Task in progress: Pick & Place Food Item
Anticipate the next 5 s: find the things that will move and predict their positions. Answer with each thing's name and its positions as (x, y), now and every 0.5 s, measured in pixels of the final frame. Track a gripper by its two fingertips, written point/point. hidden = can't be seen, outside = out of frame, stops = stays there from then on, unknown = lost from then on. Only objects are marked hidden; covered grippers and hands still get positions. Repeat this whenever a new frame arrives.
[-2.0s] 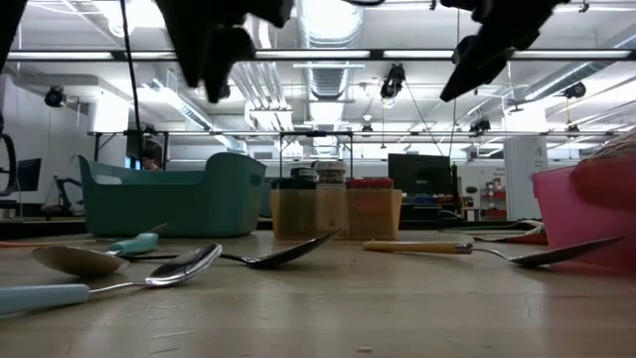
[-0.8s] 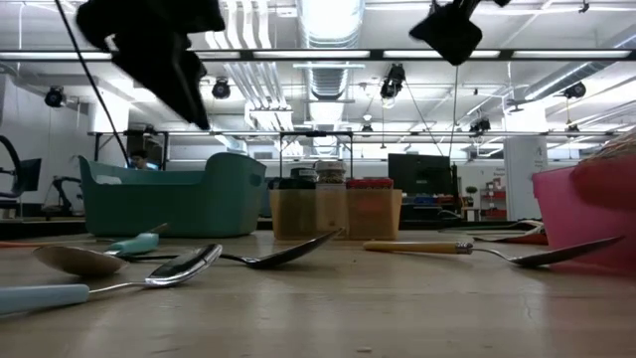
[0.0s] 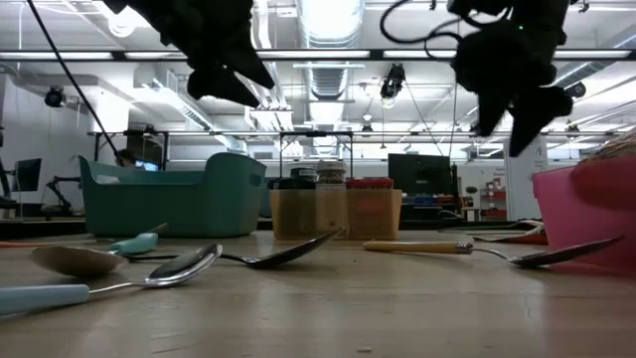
orange food packet: (521, 237) (524, 237) (528, 237) (530, 234) (533, 232) (515, 200) (468, 142) hidden hidden hidden hidden
robot's left gripper: (259, 105)/(272, 87) (265, 102)/(276, 87) (263, 107)/(275, 95) (263, 107)/(274, 96) (263, 107)/(274, 96) (263, 107)/(274, 96) (273, 95)/(281, 86) (285, 81)/(289, 74) (310, 13)/outside outside outside
robot's right gripper: (484, 137)/(511, 156) (549, 199)/(571, 203) (575, 243)/(585, 232) (573, 246)/(575, 243) (570, 242)/(571, 240) (544, 212)/(544, 212) (496, 151)/(493, 155) (475, 93)/(469, 100) outside outside outside

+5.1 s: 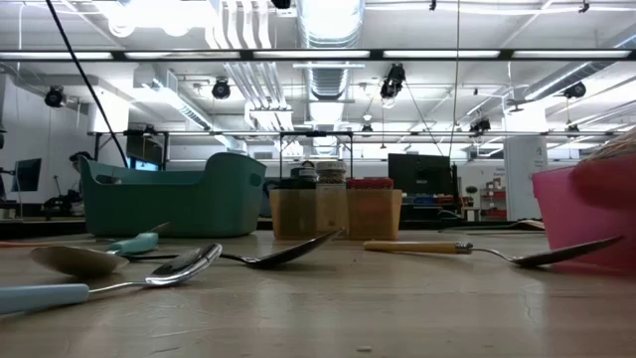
orange food packet: hidden hidden hidden hidden (289, 32) (286, 82) (312, 123) (320, 135) (320, 148) (320, 161) hidden
robot's left gripper: outside outside outside outside (300, 30)/(300, 29) (292, 98)/(293, 98) (323, 116)/(323, 116) (328, 140)/(328, 140) (330, 157)/(330, 157) (329, 172)/(329, 172) (325, 184)/(325, 184)
robot's right gripper: outside outside outside outside outside outside/(398, 37) (422, 17)/(409, 66) outside/(408, 28) outside/(427, 26) (461, 2)/(436, 61) (460, 5)/(435, 63)

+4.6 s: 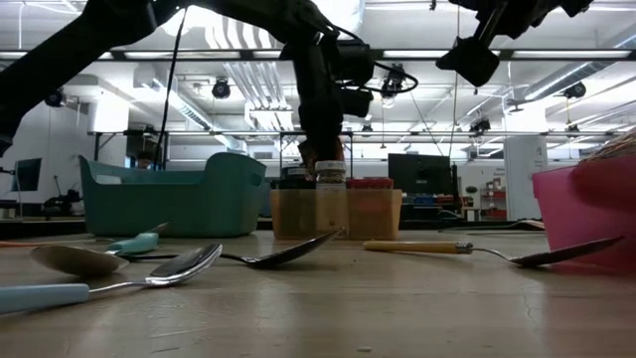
translucent orange bin with jars: (336, 213) (336, 213) (332, 213) (327, 213) (326, 213) (324, 213) stops
robot's left gripper: (330, 172)/(330, 172) (326, 184)/(326, 184) (315, 202)/(315, 202) (315, 203)/(315, 203) (313, 203)/(311, 203) (312, 203)/(309, 203) (309, 198)/(305, 197) (305, 197)/(301, 195) (303, 191)/(301, 189) (305, 180)/(302, 178) (302, 173)/(300, 171)

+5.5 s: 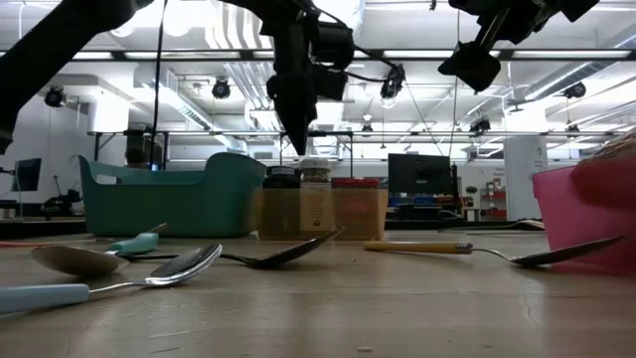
pink-handled spoon: (75, 241) (75, 241) (75, 241) (75, 241) (75, 241) (75, 241) (75, 241) (75, 241) (86, 237) (106, 206) (133, 161)
robot's left gripper: (300, 155)/(298, 153) (280, 134)/(279, 130) (223, 100)/(221, 90) (128, 143)/(127, 138) (104, 197)/(102, 198) (102, 215)/(100, 217) (99, 232)/(97, 236) (99, 244)/(97, 248) (103, 247)/(103, 247) (134, 217)/(134, 217) (161, 139)/(161, 139)
robot's right gripper: (466, 12)/(440, 70) (468, 17)/(442, 74) (457, 45)/(436, 102) (435, 24)/(417, 80) stops

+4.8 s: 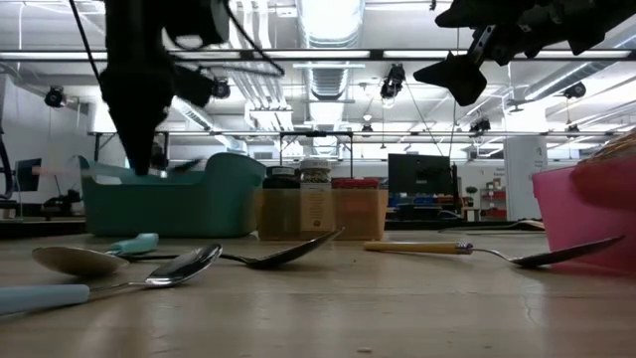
pink-handled spoon: (118, 171) (156, 147) (179, 132) hidden hidden hidden hidden hidden hidden hidden hidden
robot's left gripper: (142, 174)/(142, 174) (184, 125)/(184, 125) (194, 146)/(194, 146) (179, 198)/(179, 198) (176, 218)/(176, 218) (170, 230)/(170, 230) (177, 226)/(175, 227) (185, 206)/(180, 208) (213, 159)/(223, 155) (251, 129)/(261, 123) (237, 135)/(248, 130)
robot's right gripper: (435, 25)/(414, 76) (435, 25)/(414, 77) (434, 24)/(415, 77) (434, 24)/(415, 77) (433, 21)/(414, 74) (433, 21)/(413, 74) (433, 21)/(413, 74) (431, 24)/(412, 76) (428, 88)/(446, 115) (460, 141)/(478, 151) (475, 181)/(494, 185)

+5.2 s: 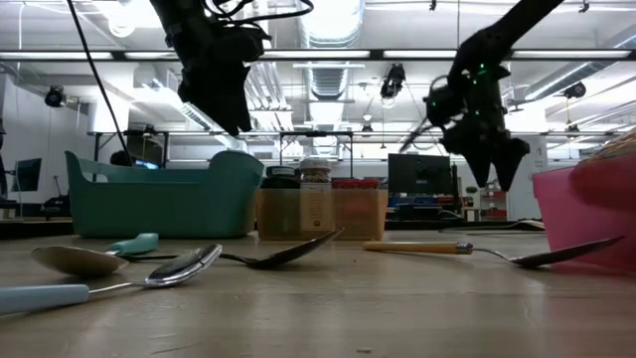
robot's right gripper: (480, 186)/(502, 191) (494, 213)/(519, 215) (497, 211)/(527, 214) (503, 202)/(531, 205) (448, 180)/(474, 185) (480, 171)/(505, 174) (486, 206)/(514, 209) (483, 215)/(514, 217) (480, 216)/(512, 220) (487, 214)/(523, 215) (488, 220)/(527, 222)

